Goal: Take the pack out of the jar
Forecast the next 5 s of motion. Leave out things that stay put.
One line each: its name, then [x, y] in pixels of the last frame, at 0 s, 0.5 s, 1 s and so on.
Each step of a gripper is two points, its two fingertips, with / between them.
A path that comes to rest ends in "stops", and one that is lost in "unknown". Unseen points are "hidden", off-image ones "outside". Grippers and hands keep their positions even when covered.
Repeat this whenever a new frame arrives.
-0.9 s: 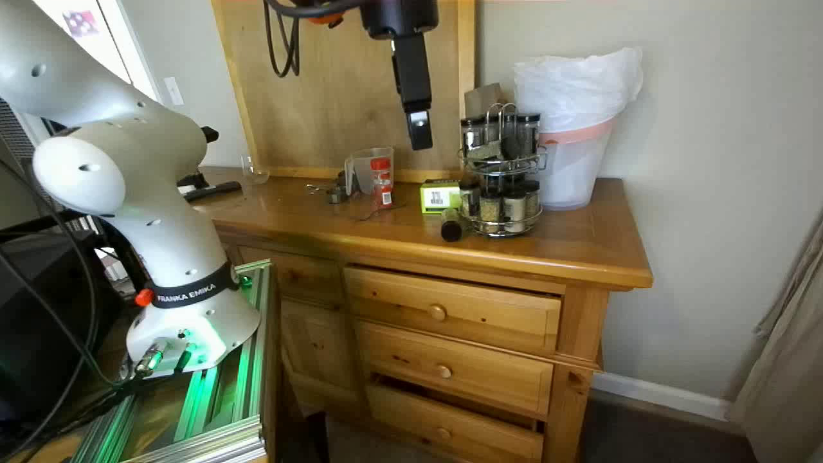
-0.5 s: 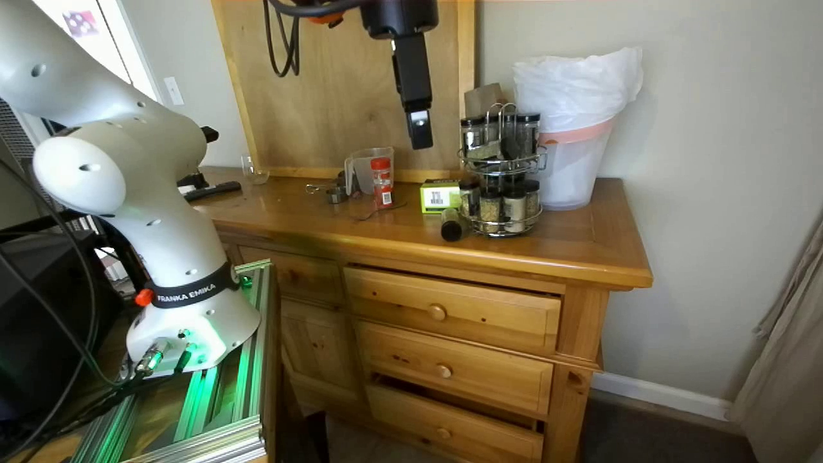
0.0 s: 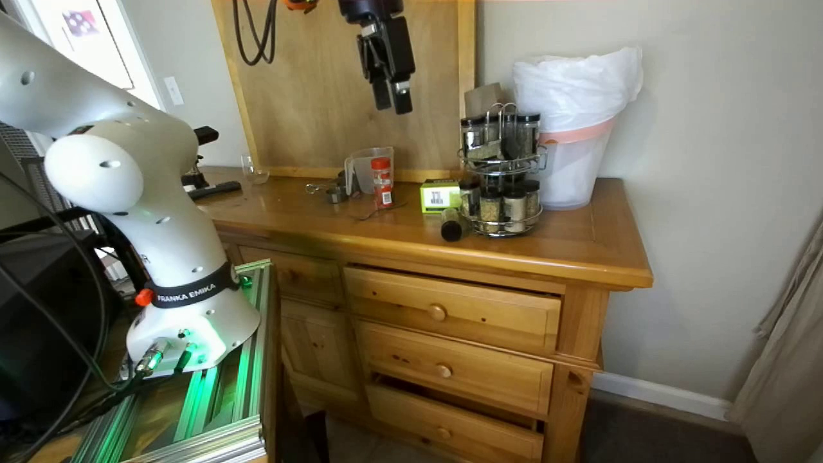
gripper: [405, 112]/[387, 109] [363, 80]/[340, 83] [361, 82]/[332, 85] [338, 79]/[306, 85] [349, 96]/[318, 98] [348, 95]/[318, 97] [352, 124]/[324, 125] [353, 132]/[325, 132] [375, 141]/[350, 139] [383, 157]/[366, 154] [384, 169]/[368, 167]

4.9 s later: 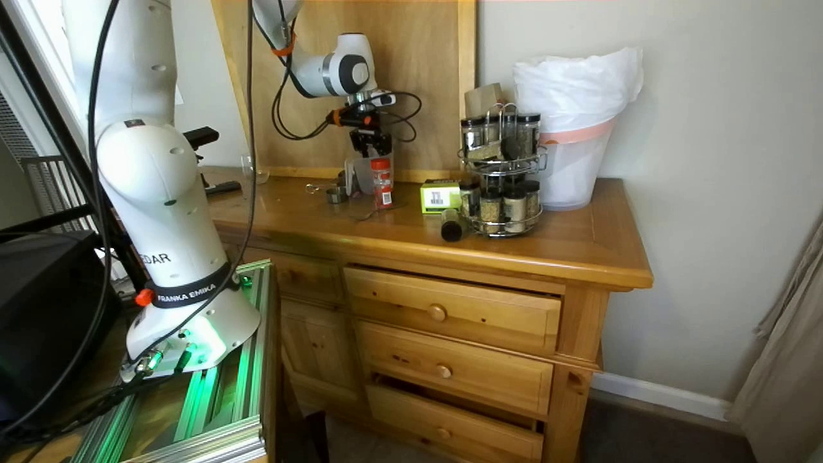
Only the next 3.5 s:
small white pack: [369, 177] [369, 177] [368, 177] [369, 173] [373, 154] [380, 142] [388, 130] [393, 122]
gripper: [383, 166]/[368, 164] [384, 173]/[368, 172] [377, 181]/[372, 181] [374, 170]/[372, 170] [370, 149]/[369, 149] [373, 129]/[372, 129] [377, 115]/[376, 115] [397, 128]/[395, 128]

